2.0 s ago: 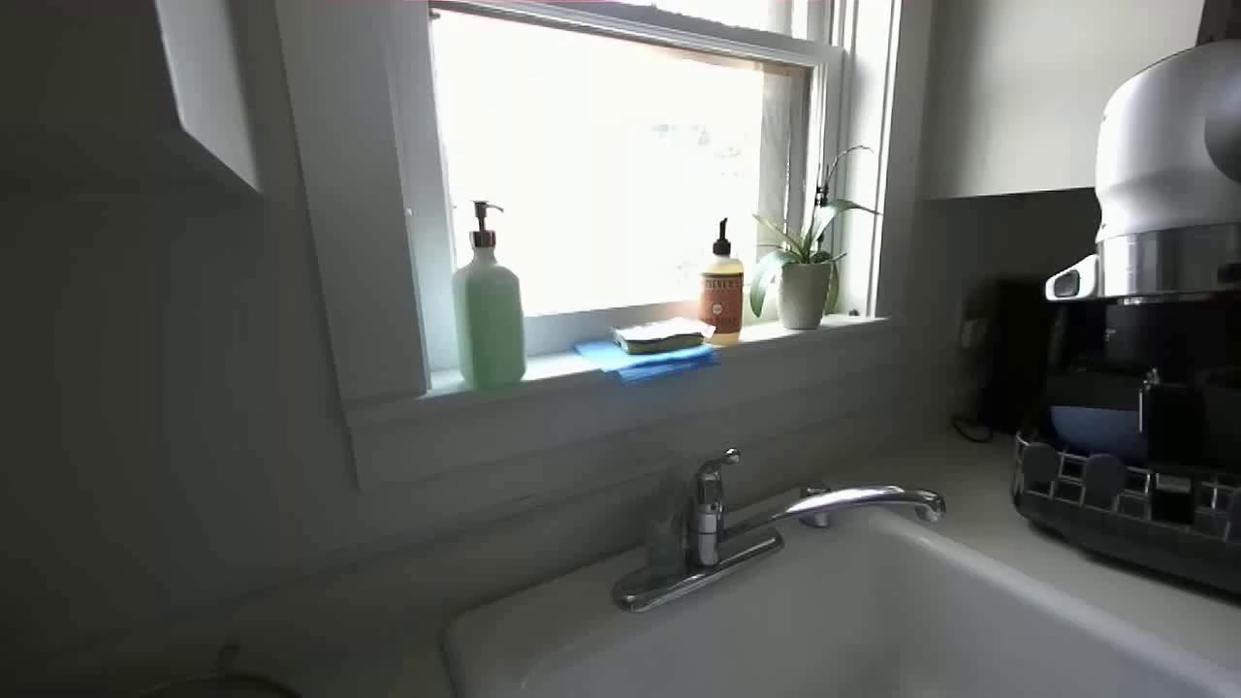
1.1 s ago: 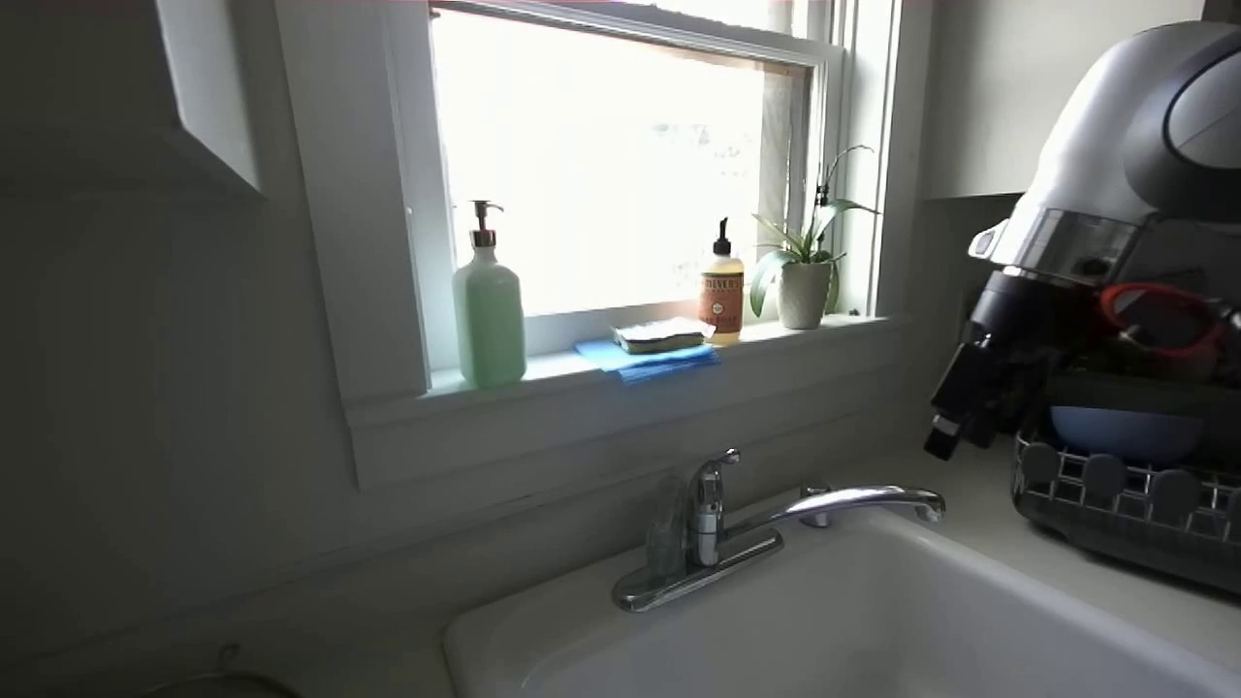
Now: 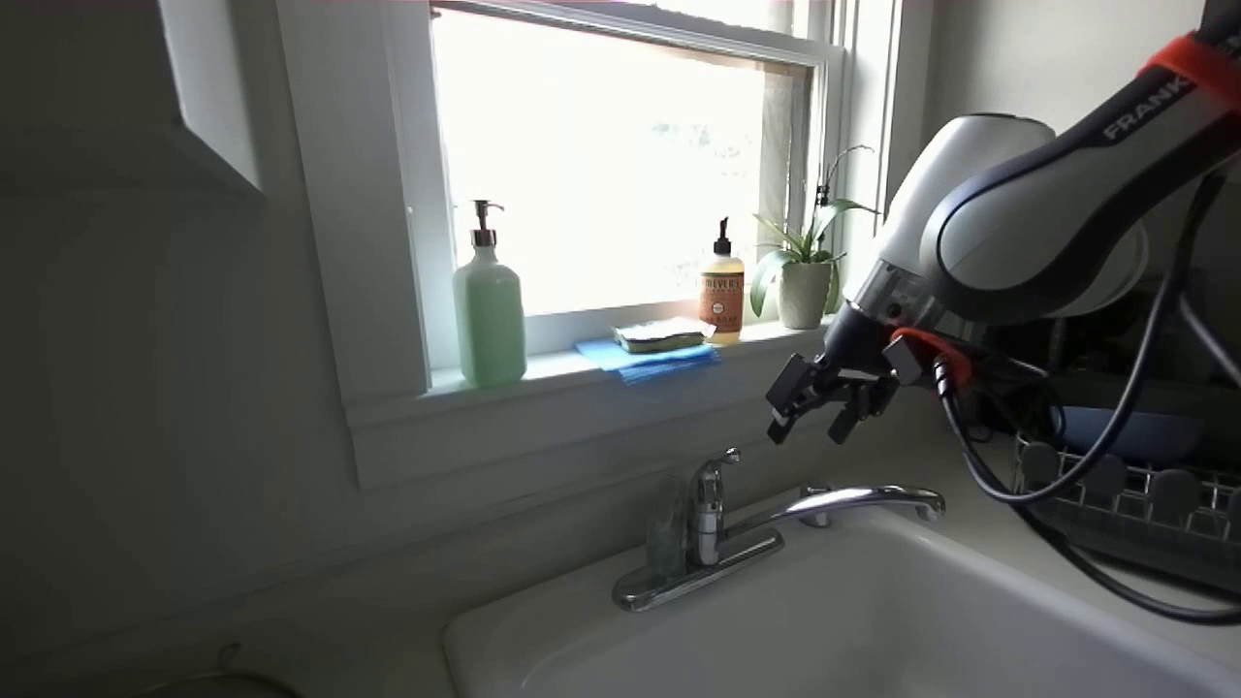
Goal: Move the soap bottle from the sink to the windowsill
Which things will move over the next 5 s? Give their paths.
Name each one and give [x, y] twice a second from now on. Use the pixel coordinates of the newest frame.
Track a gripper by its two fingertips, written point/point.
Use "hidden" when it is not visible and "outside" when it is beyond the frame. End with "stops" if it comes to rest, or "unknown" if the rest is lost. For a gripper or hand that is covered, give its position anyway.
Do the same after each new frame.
clear soap bottle with green liquid: [667, 529] [667, 529] [667, 529] [667, 529] [667, 529] [667, 529] [663, 530] [663, 534] [637, 525] [617, 485] [611, 435]
gripper: [833, 442]/[777, 442] [817, 439]/[758, 439] [777, 462]/[718, 467] [738, 468]/[679, 467] [727, 479]/[668, 476] [711, 491]/[663, 487] [695, 495]/[668, 493] [678, 491]/[658, 488] [647, 476]/[627, 471] [629, 442]/[610, 436] [620, 389]/[600, 382]

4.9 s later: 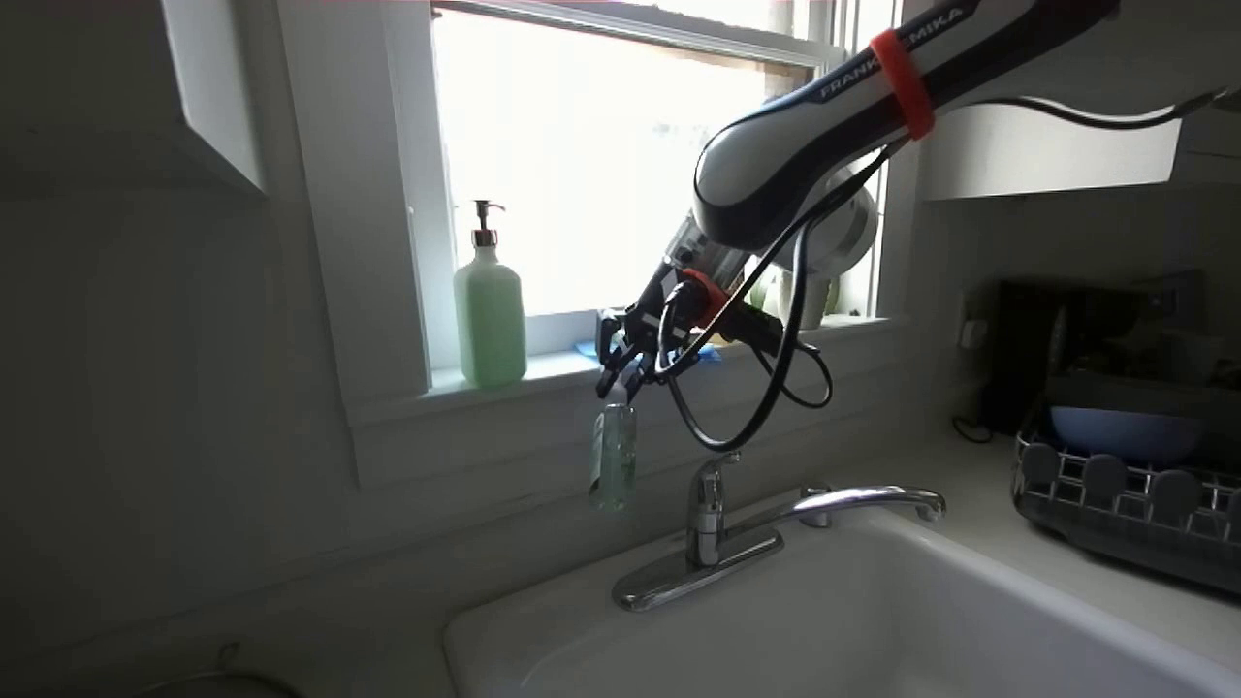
clear soap bottle with green liquid: [613, 452] [607, 387] [604, 355] [582, 344] [563, 332] [556, 321] stops
gripper: [623, 406]/[603, 399] [612, 335]/[591, 327] [608, 298]/[589, 289] [585, 288]/[566, 281] [555, 259]/[537, 252] [555, 251]/[538, 247] [537, 263]/[521, 262] [529, 251]/[513, 253] [545, 239]/[508, 243] [560, 221]/[517, 222] [578, 186]/[534, 179]

